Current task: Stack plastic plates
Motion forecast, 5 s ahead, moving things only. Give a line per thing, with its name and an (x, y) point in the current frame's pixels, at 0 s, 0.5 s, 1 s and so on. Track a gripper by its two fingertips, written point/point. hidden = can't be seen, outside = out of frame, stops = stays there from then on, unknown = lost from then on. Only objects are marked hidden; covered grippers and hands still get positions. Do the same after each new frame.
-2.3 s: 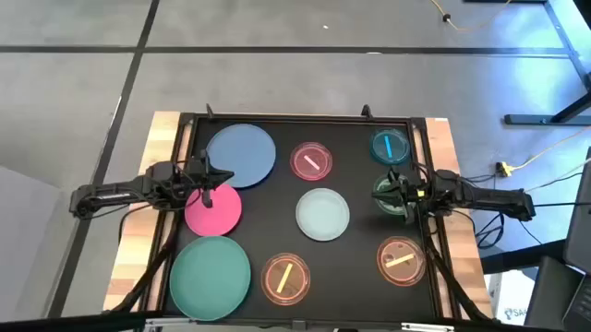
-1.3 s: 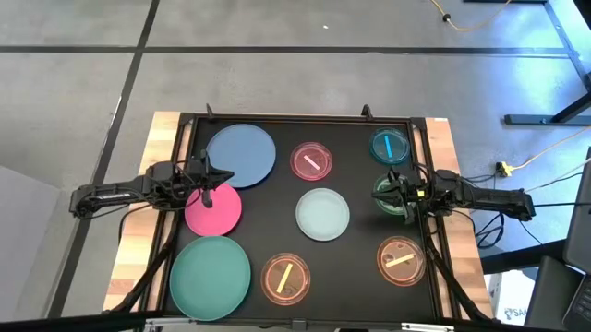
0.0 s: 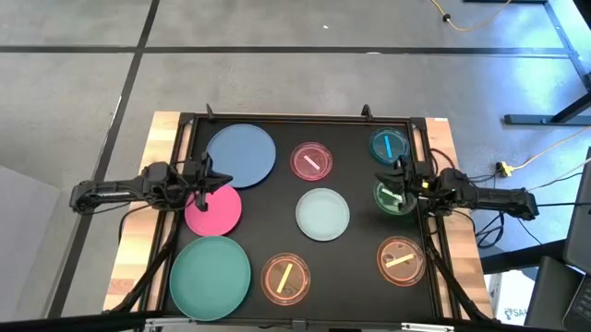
large teal plate: (211, 278) (211, 278) (211, 278) (211, 278) (211, 278) (211, 278) (218, 280) (229, 274) (236, 264) (237, 260) (244, 261)
translucent orange plate: (285, 279) (285, 279) (285, 279) (285, 279) (285, 279) (285, 279) (287, 279) (292, 278) (295, 278) (298, 279) (310, 282)
right gripper: (375, 174)/(375, 176) (351, 176)/(351, 178) (305, 189)/(305, 191) (264, 219)/(266, 230) (248, 236)/(249, 248) (242, 247)/(244, 258) (248, 253)/(249, 259) (253, 248)/(254, 250) (258, 238)/(259, 240) (260, 232)/(262, 237) (261, 231)/(262, 234)

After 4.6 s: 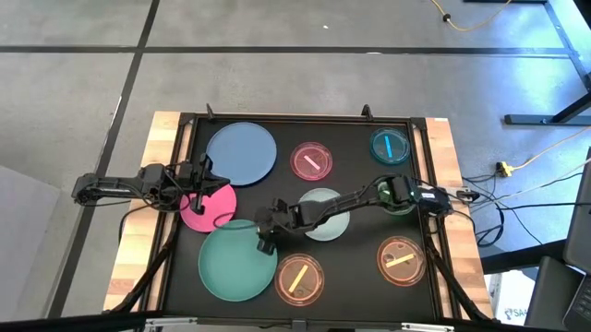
large teal plate: (237, 260) (246, 261) (250, 207) (239, 149) stops
translucent orange plate: (299, 279) (313, 283) stops
left gripper: (230, 181)/(230, 183) (228, 184)/(228, 185) (221, 191)/(220, 193) (222, 188)/(221, 190) (222, 188)/(221, 190) (225, 187)/(224, 189) (232, 178)/(232, 180) (242, 161)/(242, 163) (239, 156)/(238, 158) (235, 159)/(234, 161) (249, 157)/(249, 159)
right gripper: (260, 231)/(262, 237) (261, 231)/(262, 233) (264, 179)/(265, 182) (263, 132)/(264, 135) (261, 132)/(263, 136) (262, 138)/(263, 146) (279, 157)/(280, 170) (309, 174)/(311, 187) (322, 183)/(324, 197) (326, 187)/(327, 201) (323, 191)/(325, 205)

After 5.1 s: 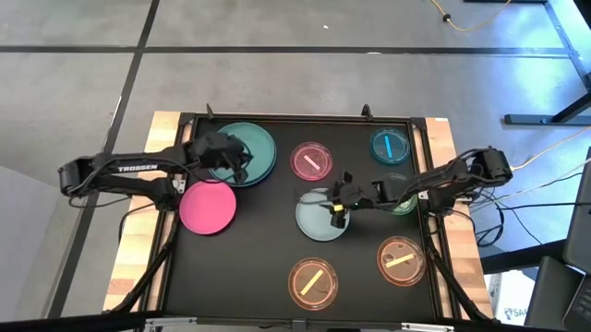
bright pink plate: (208, 207) (208, 207) (208, 207) (209, 207) (209, 206) (212, 204) (226, 199) (239, 172) (239, 158) stops
left gripper: (253, 156)/(253, 159) (262, 162)/(261, 165) (248, 186)/(244, 192) (233, 210)/(227, 220) (226, 221)/(221, 229) (225, 222)/(224, 225) (235, 218)/(233, 220) (249, 193)/(249, 196) (252, 178)/(252, 180) (262, 181)/(262, 189) (285, 201)/(284, 213)
right gripper: (322, 192)/(324, 206) (319, 199)/(321, 213) (318, 208)/(320, 221) (316, 216)/(318, 229) (315, 219)/(318, 232) (315, 219)/(318, 231) (315, 219)/(318, 231) (315, 219)/(318, 231) (315, 219)/(318, 231) (317, 221)/(319, 234) (330, 230)/(331, 243)

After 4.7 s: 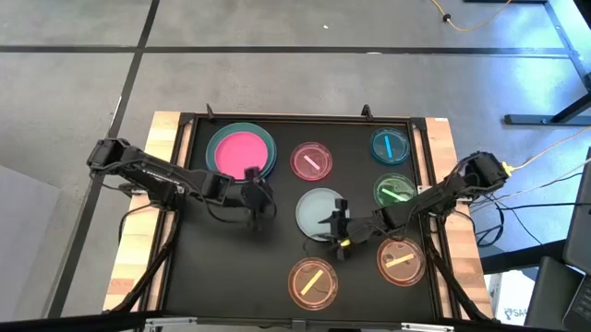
pale mint plate: (322, 214) (322, 214) (323, 214) (317, 212) (297, 196) (274, 176) (255, 165) (240, 156) stops
left gripper: (269, 184)/(269, 196) (296, 212)/(294, 225) (311, 226)/(309, 235) (309, 226)/(308, 230) (294, 211)/(294, 214) (274, 192)/(274, 195) (262, 181)/(263, 185) (257, 176)/(258, 182) (278, 202)/(279, 212) (297, 237)/(295, 248) (304, 260)/(299, 267)
right gripper: (318, 222)/(320, 235) (337, 235)/(338, 248) (350, 239)/(349, 252) (352, 238)/(350, 250) (352, 237)/(350, 248) (352, 235)/(350, 246) (352, 232)/(349, 243) (352, 231)/(349, 241) (351, 231)/(348, 242) (348, 236)/(345, 246) (347, 239)/(345, 250)

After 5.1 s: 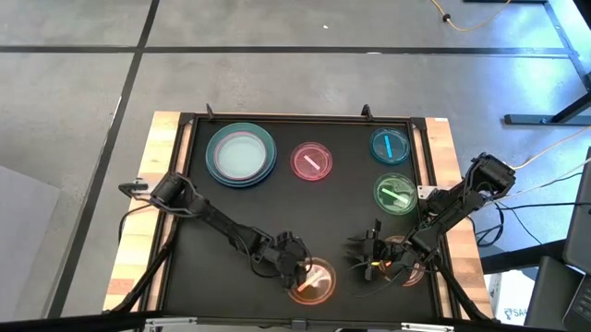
translucent orange plate: (311, 280) (308, 278) (308, 278) (302, 269) (296, 260) (287, 243) (267, 189) (249, 161) (241, 155) stops
left gripper: (304, 263)/(300, 267) (299, 260)/(297, 263) (298, 259)/(296, 262) (294, 251)/(292, 254) (290, 243)/(288, 245) (281, 226)/(280, 229) (256, 174)/(255, 177) (233, 152)/(233, 155) (252, 152)/(252, 159) (293, 162)/(292, 173) (310, 168)/(308, 178)
right gripper: (347, 239)/(345, 250) (347, 239)/(345, 250) (347, 239)/(345, 250) (347, 239)/(345, 250) (347, 238)/(345, 249) (347, 236)/(345, 247) (344, 227)/(341, 236) (341, 211)/(337, 220) (340, 216)/(337, 226) (343, 227)/(341, 239) (347, 225)/(344, 237)

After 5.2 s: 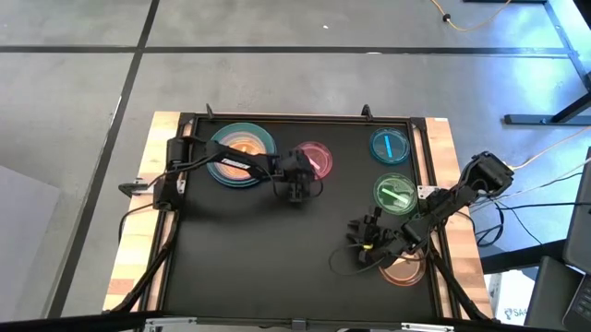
translucent pink plate: (311, 161) (306, 153) (285, 146) (242, 154) stops
translucent orange plate: (401, 261) (401, 261) (401, 261) (401, 261) (401, 261) (401, 261) (401, 261) (401, 261) (401, 261) (392, 255) (380, 248)
left gripper: (310, 169)/(309, 176) (307, 164)/(307, 167) (289, 158)/(289, 160) (250, 165)/(250, 168) (251, 164)/(253, 172) (267, 186)/(269, 195) (274, 198)/(274, 208) (279, 229)/(279, 238) (280, 242)/(279, 251) (281, 241)/(280, 250) (282, 237)/(282, 247)
right gripper: (348, 223)/(345, 235) (348, 221)/(345, 234) (348, 221)/(345, 234) (348, 221)/(344, 233) (347, 216)/(343, 230) (345, 217)/(340, 231) (349, 222)/(344, 234) (369, 243)/(362, 252) (388, 254)/(381, 260) (384, 259)/(381, 263) (378, 261)/(376, 264)

